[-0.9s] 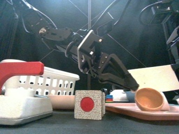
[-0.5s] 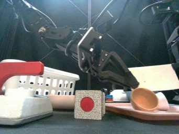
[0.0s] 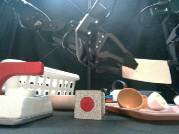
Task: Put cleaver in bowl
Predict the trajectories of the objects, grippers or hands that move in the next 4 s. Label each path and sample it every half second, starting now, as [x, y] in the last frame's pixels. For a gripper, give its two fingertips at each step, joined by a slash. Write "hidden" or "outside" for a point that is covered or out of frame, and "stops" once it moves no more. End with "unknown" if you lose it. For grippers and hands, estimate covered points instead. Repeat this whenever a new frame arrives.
toy cleaver: [150, 70] [149, 75] [147, 80] [146, 84] [146, 86] [146, 87] [146, 88] [149, 89] [151, 90]
white toy egg half: [158, 101] [160, 101] [161, 101] [163, 101] stops
left gripper: [137, 66]/[128, 74] [122, 55]/[116, 63] [106, 44]/[103, 53] [94, 35]/[94, 45] [95, 36]/[94, 46] [95, 37]/[94, 47] [95, 38]/[95, 48] stops
right gripper: outside outside outside [165, 81]/[162, 79] [164, 83]/[161, 81] [164, 85]/[161, 83] [164, 86]/[161, 85] [165, 87]/[159, 85] [165, 87]/[159, 85]

